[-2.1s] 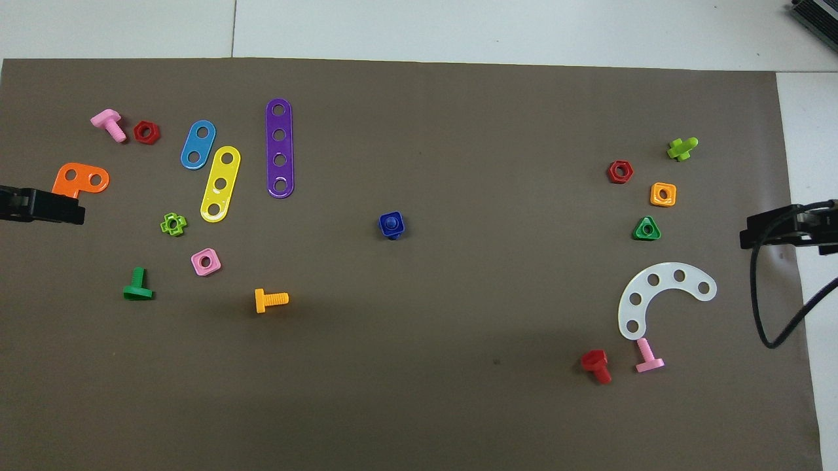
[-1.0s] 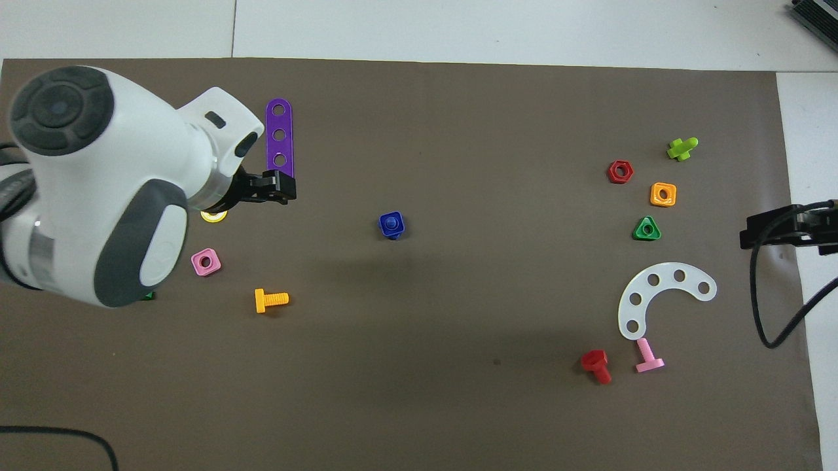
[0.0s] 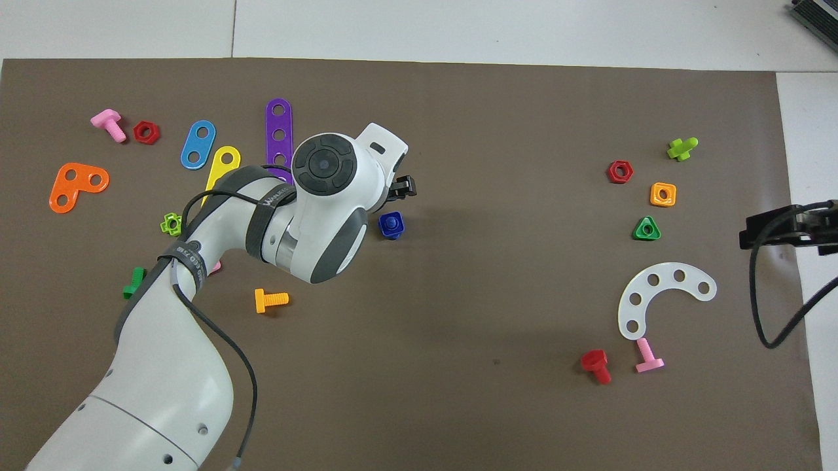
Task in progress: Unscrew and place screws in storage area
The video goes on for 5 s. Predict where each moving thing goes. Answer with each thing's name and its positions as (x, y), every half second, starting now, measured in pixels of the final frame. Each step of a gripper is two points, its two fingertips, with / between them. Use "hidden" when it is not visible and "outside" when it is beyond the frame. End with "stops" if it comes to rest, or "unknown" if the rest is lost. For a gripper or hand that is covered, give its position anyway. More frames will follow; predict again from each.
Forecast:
blue square nut: (390, 224) (390, 224) (390, 224) (390, 224) (388, 216) (335, 198) (262, 216) (267, 229) stops
robot's left gripper: (398, 191)/(356, 200) (402, 204)/(368, 210) (403, 211)/(376, 215) (399, 212)/(377, 216) (395, 207)/(372, 211) (340, 183)/(315, 188) (273, 204)/(249, 204) (279, 218)/(244, 217) (226, 217)/(176, 212) (132, 229)/(75, 226) (64, 236)/outside
robot's right gripper: (820, 245)/(747, 240) (819, 246)/(745, 241) (819, 247)/(746, 241) (818, 248)/(745, 243) (819, 249)/(746, 243) (820, 249)/(747, 243) (790, 236)/(718, 234) (658, 216)/(593, 213) (484, 205)/(432, 197) (410, 211)/(364, 205) (401, 224)/(375, 221)

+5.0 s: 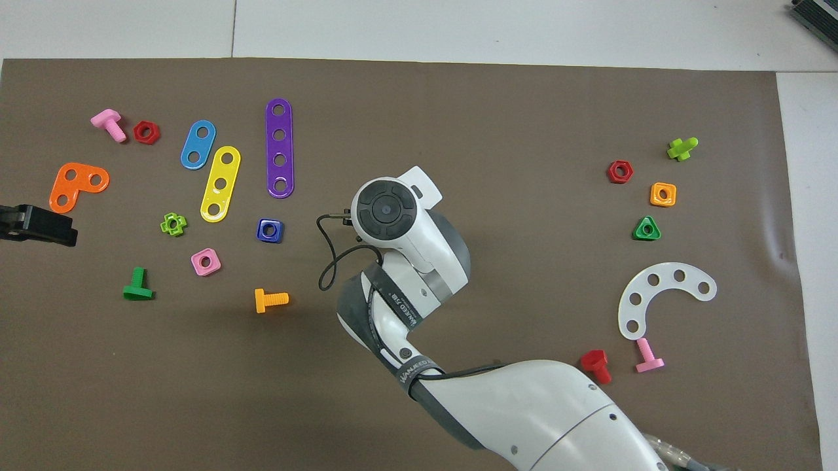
blue triangular-head screw: hidden hidden hidden hidden (532, 161) (610, 195) (615, 211) (611, 231) stops
robot's left gripper: (66, 237)/outside (65, 232)/outside (72, 229)/outside (69, 217)/outside (58, 212)/outside (43, 192)/outside (65, 198)/outside (73, 213)/outside (81, 214)/(4, 212) stops
robot's right gripper: (402, 223)/(374, 220) (398, 224)/(378, 222) (397, 221)/(383, 220) (404, 209)/(395, 208) (549, 151)/(538, 152) (625, 187)/(615, 189) (621, 214)/(612, 215) (633, 219)/(607, 223) (707, 186)/(652, 188) (837, 199)/(762, 196) (827, 223)/(753, 220)

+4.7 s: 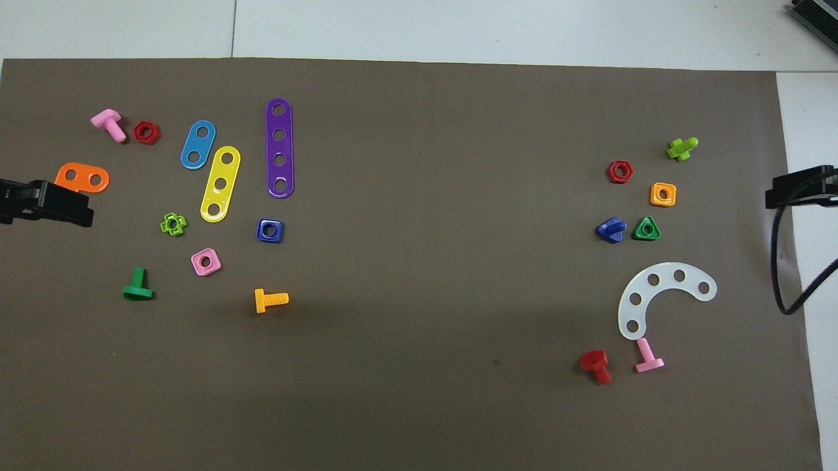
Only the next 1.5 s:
robot's right gripper: outside/(773, 200) (818, 226)/(745, 224) stops

